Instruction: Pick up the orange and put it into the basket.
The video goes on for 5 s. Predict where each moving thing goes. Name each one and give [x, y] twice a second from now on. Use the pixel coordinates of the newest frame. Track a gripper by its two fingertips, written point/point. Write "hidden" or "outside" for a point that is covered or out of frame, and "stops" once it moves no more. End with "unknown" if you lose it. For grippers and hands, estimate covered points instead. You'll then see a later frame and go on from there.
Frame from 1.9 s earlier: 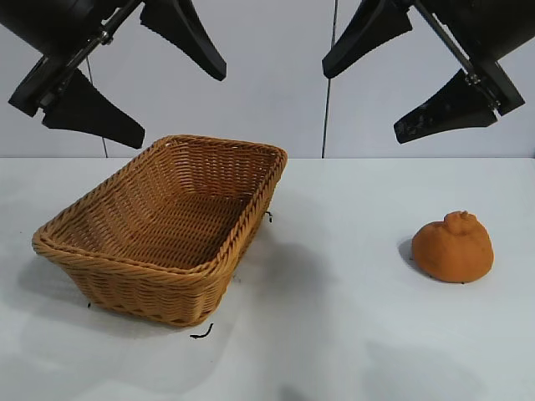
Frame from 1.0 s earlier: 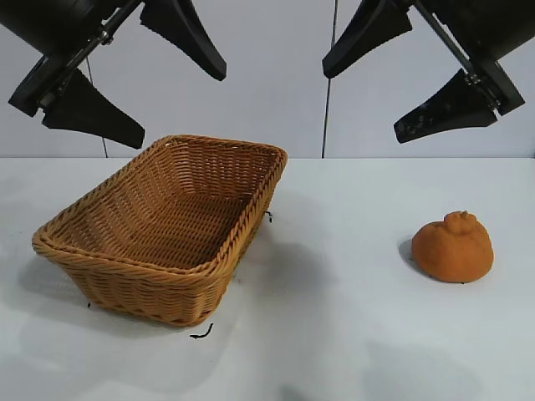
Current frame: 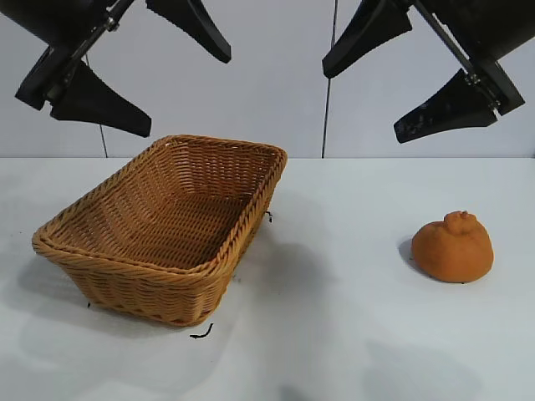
left gripper: [148, 130]/[228, 58] [121, 116]/[210, 26] [80, 186]/[196, 91] [71, 220]/[172, 132] [61, 254]/[147, 172] [61, 280]/[137, 201] [78, 307]/[148, 228] [92, 333]/[152, 259] [96, 335]/[145, 272] [112, 319]/[130, 292] [123, 303]/[134, 285]

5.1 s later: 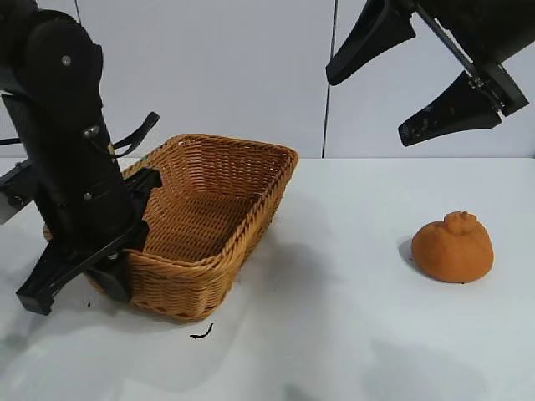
brown wicker basket: [171, 226] [175, 164] [210, 144] [220, 180] [218, 199] [220, 233] stops
left gripper: [125, 301]/[135, 282] [127, 217]/[136, 201] [115, 188]/[125, 173] [100, 190]/[115, 187] [101, 204]/[116, 203] [104, 230]/[123, 229] [91, 188]/[130, 182] [77, 145]/[138, 135] [65, 109]/[145, 96] outside outside

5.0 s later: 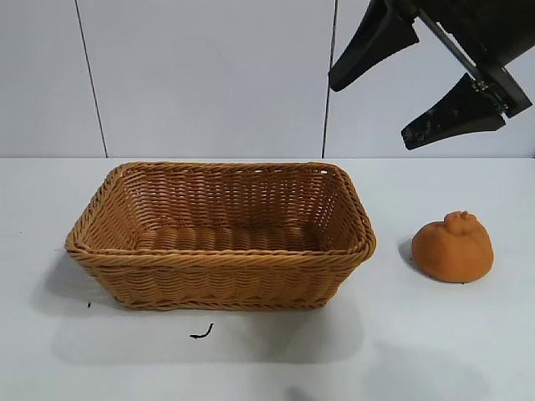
plush orange: [452, 248] [452, 248] [452, 248] [452, 248] [452, 248] [452, 248] [453, 247] [454, 243] [457, 232] [471, 141] [426, 104]
right gripper: [332, 87]/[405, 144] [332, 87]/[405, 144] [332, 87]/[405, 144] [349, 90]/[425, 135] [428, 87]/[512, 98] [449, 145]/[529, 150] [436, 220]/[510, 224] [444, 231]/[494, 228] [453, 233]/[481, 224] [464, 141]/[497, 128] [420, 104]/[455, 85]

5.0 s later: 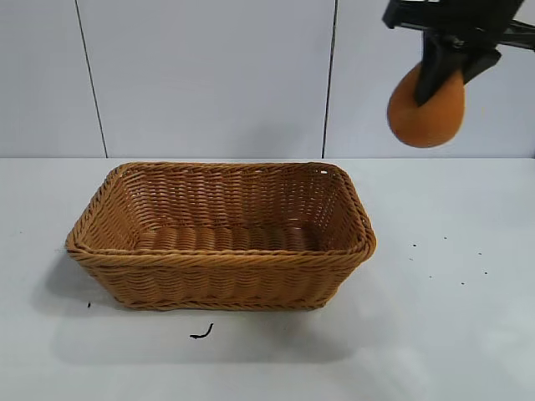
plush orange: [426, 104] [279, 104] [241, 174] [235, 219] [233, 236] stops
right gripper: [420, 104]/[455, 85] [274, 106]/[309, 87] [235, 176]/[264, 161] [205, 211]/[265, 206] [211, 163]/[285, 154] [261, 98]/[334, 89] [366, 73]/[441, 69] [424, 73]/[502, 74] outside outside outside

